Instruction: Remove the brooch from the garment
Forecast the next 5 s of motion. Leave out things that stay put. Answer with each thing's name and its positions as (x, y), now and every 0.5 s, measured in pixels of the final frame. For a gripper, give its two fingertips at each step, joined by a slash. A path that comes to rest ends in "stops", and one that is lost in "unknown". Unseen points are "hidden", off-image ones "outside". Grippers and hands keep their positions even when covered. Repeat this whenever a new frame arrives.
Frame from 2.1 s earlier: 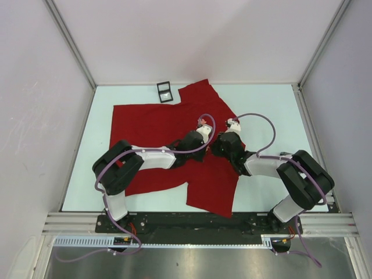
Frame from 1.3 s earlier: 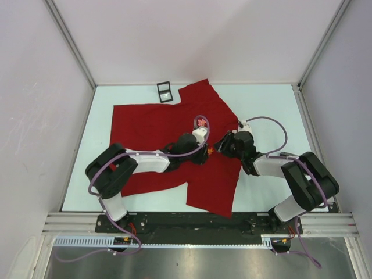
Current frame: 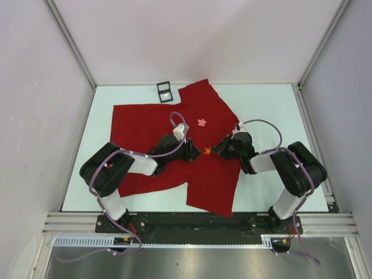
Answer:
orange leaf brooch: (208, 151) (206, 151) (204, 152) (203, 153) (199, 149) (186, 132) (178, 141) (170, 149) (170, 152) (172, 142) (172, 138)
left gripper: (201, 153)/(198, 149) (202, 153)/(200, 150) (203, 154)/(201, 151) (203, 154)/(200, 151) (198, 151)/(194, 147) (175, 143)/(169, 140) (167, 147)/(164, 143) (167, 153)/(169, 147) (169, 153)/(171, 149) (171, 143)/(170, 142) (172, 140)/(171, 139)
right gripper: (210, 149)/(213, 152) (209, 149)/(211, 151) (207, 150)/(208, 152) (205, 151)/(206, 153) (201, 147)/(203, 149) (188, 130)/(189, 132) (179, 139)/(180, 141) (173, 149)/(174, 151) (172, 151)/(173, 155) (176, 143)/(180, 148) (178, 140)/(181, 143)

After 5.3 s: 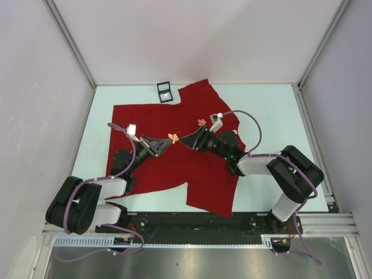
orange leaf brooch: (173, 138) (176, 140) (179, 139) (184, 144) (188, 149) (188, 151) (188, 153) (188, 150) (188, 147) (188, 144) (187, 143)
left gripper: (173, 141)/(171, 139) (176, 143)/(174, 142) (179, 147)/(177, 146) (183, 149)/(181, 147) (185, 150)/(185, 149) (185, 152)/(185, 151) (185, 154)/(185, 153) (185, 151)/(185, 150) (186, 147)/(185, 146) (186, 145)/(185, 144) (185, 144)/(185, 143)
right gripper: (178, 139)/(180, 141) (180, 138)/(181, 141) (183, 136)/(185, 139) (188, 140)/(189, 142) (190, 144)/(191, 146) (188, 140)/(189, 142) (183, 138)/(184, 141) (185, 138)/(186, 141) (188, 137)/(190, 140) (191, 135)/(192, 137) (189, 139)/(190, 141)

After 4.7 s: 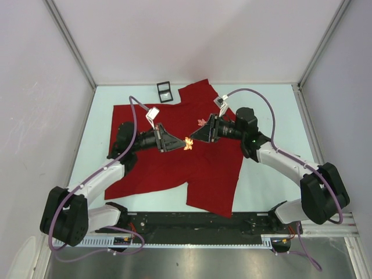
right gripper: (190, 136)/(191, 138) (188, 140)/(190, 142) (188, 139)/(189, 141) (189, 139)/(190, 141) (189, 139)/(190, 142) (187, 142)/(188, 144) (185, 144)/(186, 147) (183, 145)/(185, 148) stops

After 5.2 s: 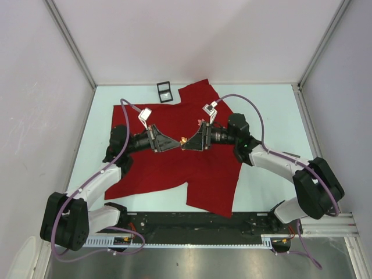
orange leaf brooch: (184, 144) (185, 145) (185, 147) (180, 135) (170, 109) hidden hidden hidden hidden hidden hidden
left gripper: (181, 145)/(181, 144) (182, 146)/(181, 145) (182, 148)/(181, 147) (177, 136)/(177, 134) (169, 109)/(167, 107) (169, 97)/(168, 96) (167, 97)/(166, 96) stops
right gripper: (181, 146)/(182, 148) (186, 147)/(187, 150) (186, 146)/(187, 148) (196, 142)/(198, 145) (216, 136)/(219, 140) (222, 140)/(226, 144) stops

